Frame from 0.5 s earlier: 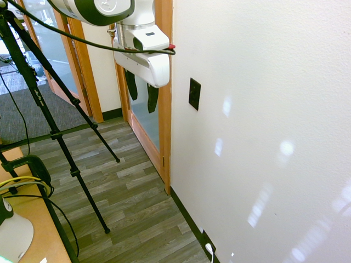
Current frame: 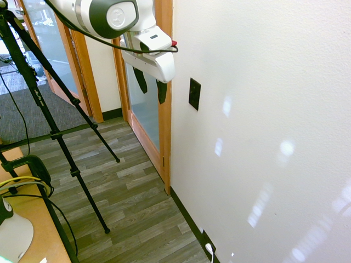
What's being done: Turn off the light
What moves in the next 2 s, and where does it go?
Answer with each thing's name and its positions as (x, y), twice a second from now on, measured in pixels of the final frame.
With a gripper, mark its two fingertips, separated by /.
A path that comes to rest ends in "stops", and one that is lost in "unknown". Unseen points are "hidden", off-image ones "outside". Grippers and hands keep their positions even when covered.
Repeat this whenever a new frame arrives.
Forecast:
gripper: (165, 104)/(151, 95) (189, 98)/(176, 89) (199, 99)/(187, 90) (200, 97)/(194, 92) (199, 95)/(198, 94)

